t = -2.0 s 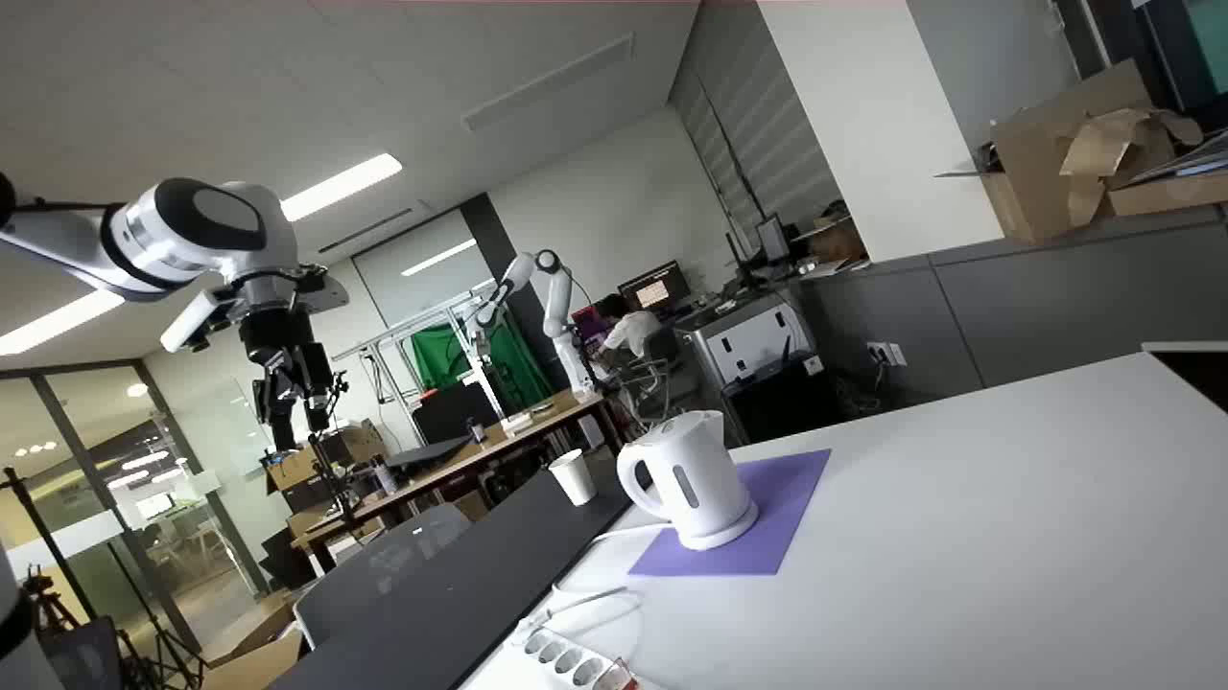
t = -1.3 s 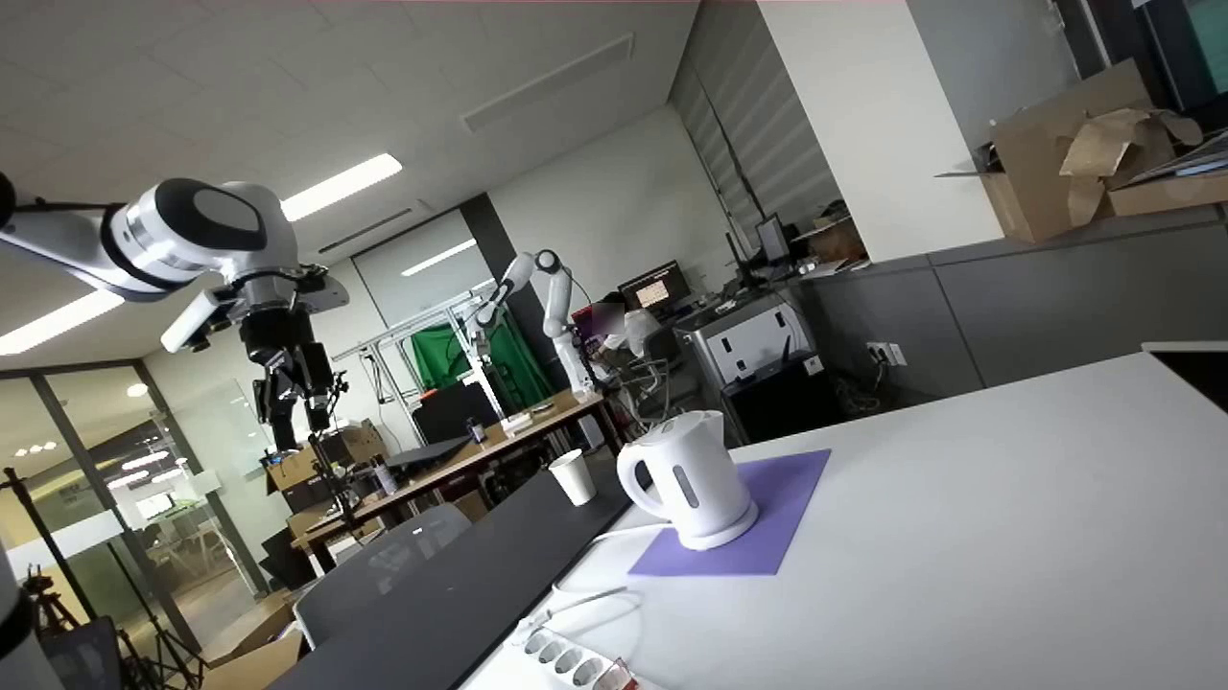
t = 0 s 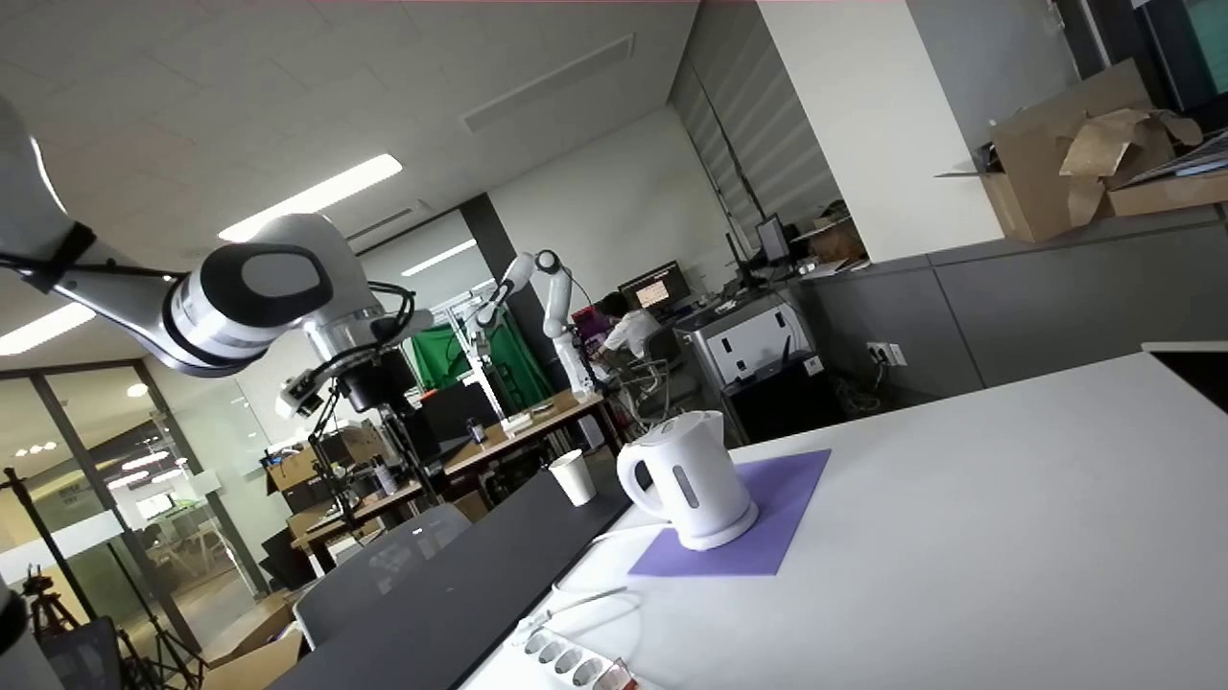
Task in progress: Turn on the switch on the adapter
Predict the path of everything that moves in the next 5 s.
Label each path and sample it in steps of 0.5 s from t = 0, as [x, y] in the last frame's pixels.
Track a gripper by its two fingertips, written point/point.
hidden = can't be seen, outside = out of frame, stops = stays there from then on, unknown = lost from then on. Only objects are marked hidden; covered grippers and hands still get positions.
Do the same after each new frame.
gripper: [443, 487]/[433, 486] [482, 472]/[482, 471] [487, 473]/[486, 472] [487, 473]/[486, 472] [534, 446]/[533, 446] [594, 496]/[593, 496] [609, 566]/[609, 565] [624, 620]/[624, 620] [639, 651]/[639, 650] stops

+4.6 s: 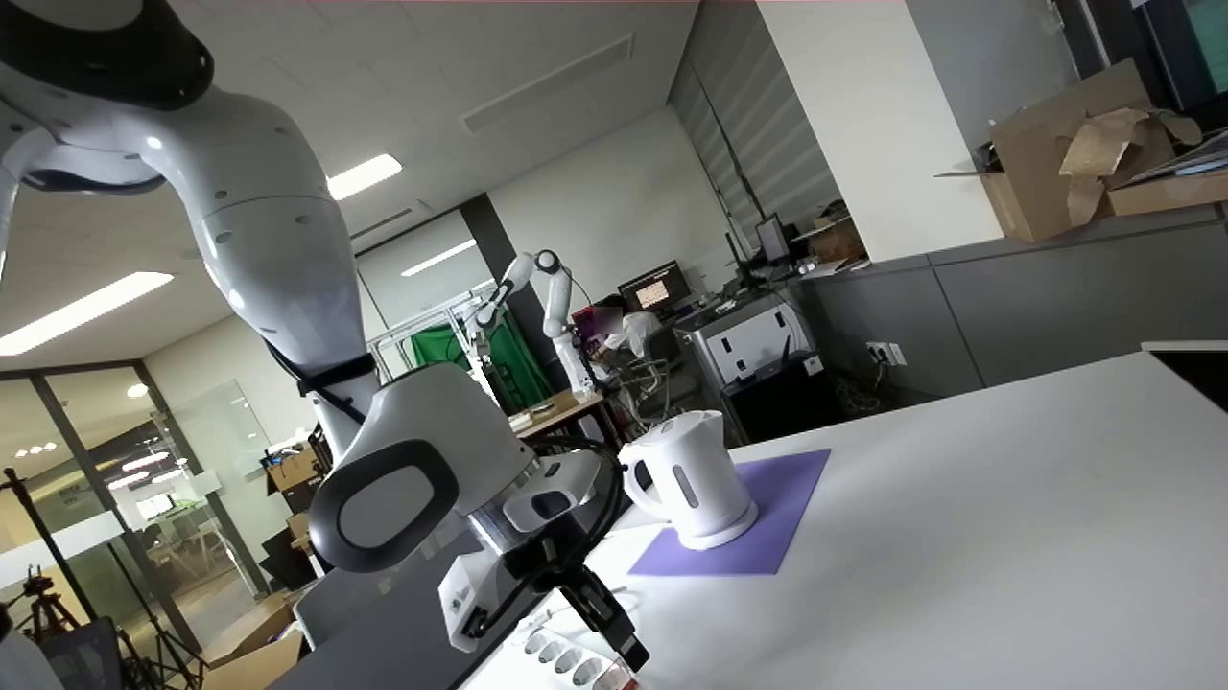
gripper: [641, 658]/[640, 658] [641, 658]/[640, 658] [641, 658]/[640, 658] [642, 659]/[641, 659] [636, 668]/[636, 667] [632, 679]/[632, 678] [631, 685]/[630, 684] [631, 687]/[631, 686] outside stops

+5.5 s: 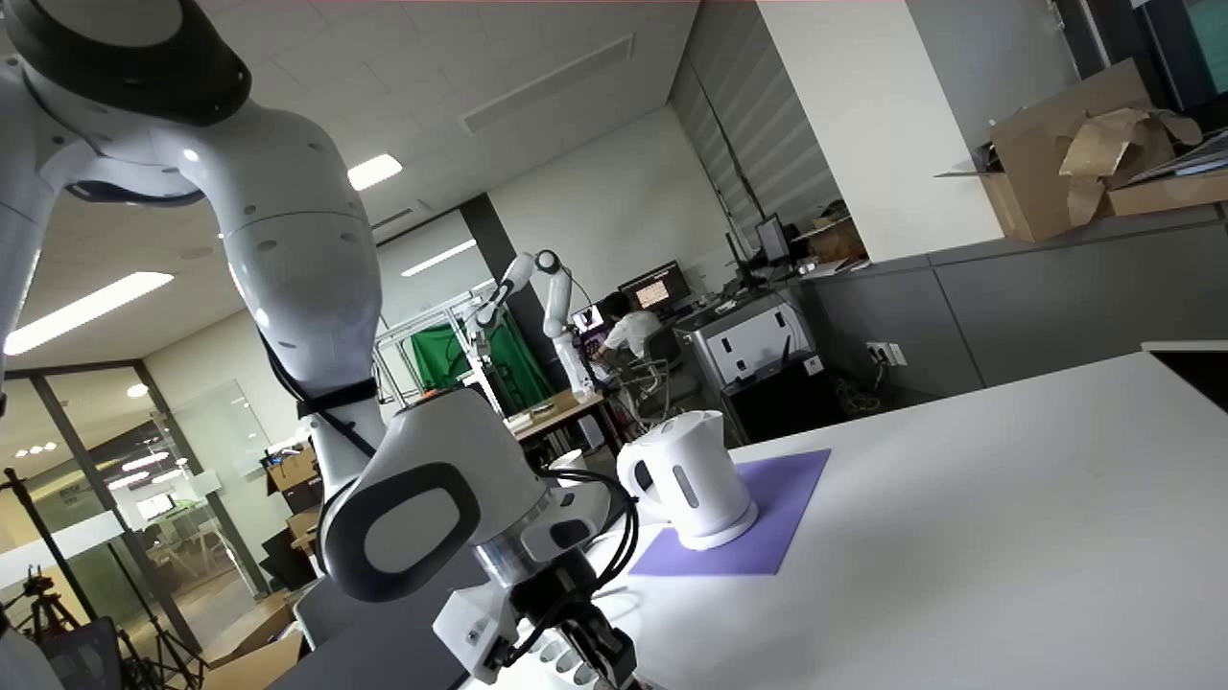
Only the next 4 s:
gripper: outside outside outside outside [618, 679]/[618, 678] [619, 647]/[609, 642] [641, 599]/[608, 580] [632, 579]/[587, 553] [637, 598]/[590, 571]

